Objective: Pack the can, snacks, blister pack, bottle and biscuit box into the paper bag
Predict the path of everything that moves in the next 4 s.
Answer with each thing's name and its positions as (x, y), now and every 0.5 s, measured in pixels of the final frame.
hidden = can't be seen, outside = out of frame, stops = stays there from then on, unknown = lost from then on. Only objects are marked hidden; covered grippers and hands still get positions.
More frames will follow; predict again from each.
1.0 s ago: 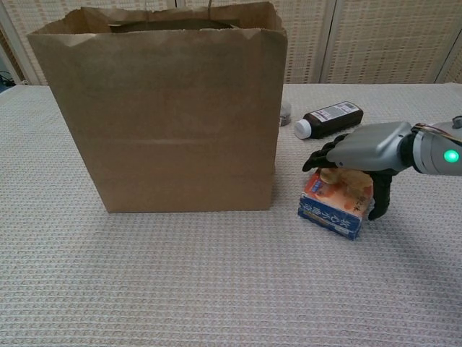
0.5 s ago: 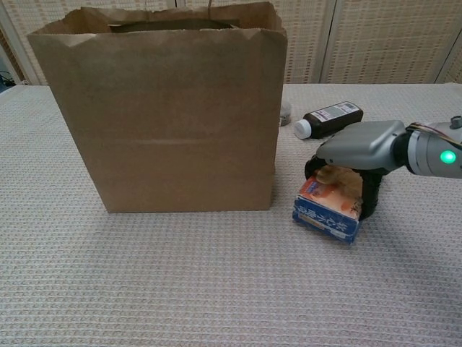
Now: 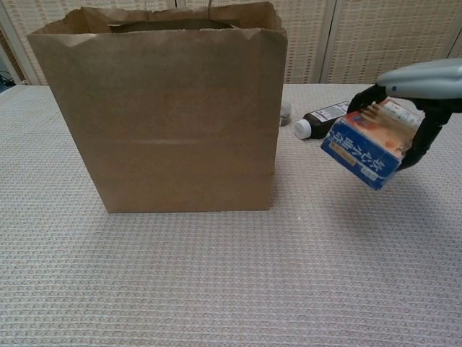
blue and orange biscuit box: (375, 142) (414, 0) hidden hidden (183, 3) (185, 11) (177, 27) (188, 78) hidden
robot's right hand: (387, 142) outside outside outside outside outside outside outside outside

